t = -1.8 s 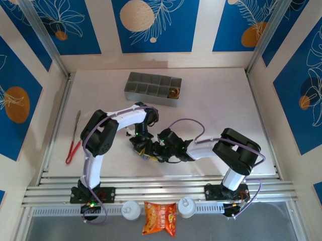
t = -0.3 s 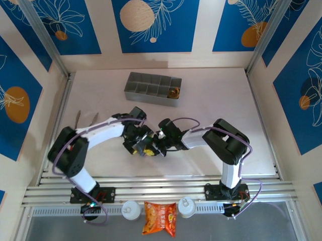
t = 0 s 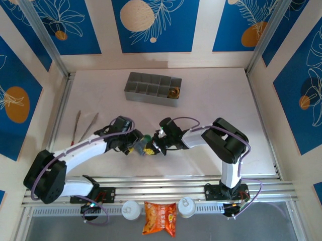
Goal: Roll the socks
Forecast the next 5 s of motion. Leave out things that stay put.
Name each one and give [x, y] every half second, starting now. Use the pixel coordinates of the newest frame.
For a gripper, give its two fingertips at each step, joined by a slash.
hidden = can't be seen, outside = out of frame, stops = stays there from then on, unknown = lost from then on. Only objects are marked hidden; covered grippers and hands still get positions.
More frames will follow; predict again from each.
blue and green sock: [143, 145] [144, 144] [147, 143] [151, 144] [153, 146] [153, 146] [152, 144] [153, 143] [154, 143] [155, 143] [156, 146]
robot's left gripper: [133, 147]/[141, 138] [137, 147]/[142, 142] [141, 146]/[142, 145] [146, 149]/[147, 148] [147, 148]/[148, 147] [147, 149]/[148, 148] [138, 154]/[151, 143] [141, 150]/[151, 139] [148, 147]/[152, 141] [149, 147]/[151, 145] [151, 151]/[154, 149]
robot's right gripper: [147, 152]/[147, 152] [147, 151]/[147, 151] [149, 148]/[149, 148] [157, 149]/[162, 153] [154, 146]/[158, 151] [153, 148]/[155, 150] [156, 148]/[156, 148] [157, 147]/[157, 147] [155, 146]/[155, 146] [155, 145]/[158, 148] [162, 146]/[167, 148]

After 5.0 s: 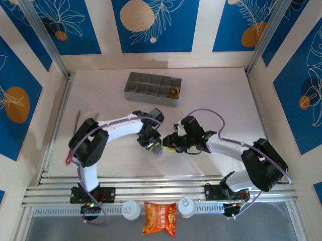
blue and green sock: [156, 146] [157, 147] [157, 148] [156, 147] [155, 147] [153, 146] [154, 146] [155, 147] [151, 148] [153, 138] [160, 120]
robot's left gripper: [151, 151]/[154, 149] [152, 152]/[154, 150] [152, 152]/[155, 150] [148, 154]/[157, 148] [143, 154]/[158, 145] [144, 145]/[157, 134] [147, 150]/[160, 140] [151, 148]/[155, 146] [151, 149]/[153, 147] [149, 142]/[151, 140] [159, 118]/[160, 114]
robot's right gripper: [162, 145]/[167, 148] [158, 148]/[164, 151] [157, 150]/[161, 153] [159, 154]/[159, 154] [158, 153]/[158, 153] [157, 153]/[158, 153] [157, 153]/[158, 153] [158, 153]/[158, 153] [161, 151]/[164, 153] [168, 135]/[174, 141] [162, 116]/[168, 124]

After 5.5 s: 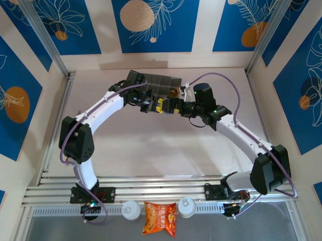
blue and green sock: [164, 107] [164, 108] [163, 107] [163, 108] [166, 104] [169, 92] [165, 92] stops
robot's left gripper: [163, 109]/[164, 105] [163, 110]/[164, 107] [163, 110]/[164, 107] [163, 111]/[164, 107] [156, 112]/[162, 94] [123, 118]/[136, 102] [98, 117]/[114, 106] [99, 119]/[115, 109] stops
robot's right gripper: [161, 106]/[172, 109] [161, 112]/[173, 109] [160, 108]/[167, 107] [164, 108]/[165, 108] [170, 106]/[172, 106] [171, 87]/[172, 88] [167, 90]/[168, 91] [162, 90]/[163, 90] [165, 93]/[166, 93] [165, 91]/[166, 93] [160, 88]/[169, 94]

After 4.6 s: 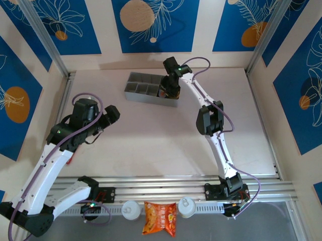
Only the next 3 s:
robot's left gripper: [99, 122]/[115, 112] [98, 120]/[114, 109] [96, 120]/[113, 109] [91, 122]/[108, 111] [78, 127]/[96, 115] [77, 138]/[97, 134] [84, 125]/[102, 121]
robot's right gripper: [164, 92]/[166, 93] [161, 89]/[170, 95] [163, 93]/[163, 93] [160, 88]/[166, 91] [197, 84]/[216, 90] [207, 135]/[225, 134] [202, 116]/[218, 114]

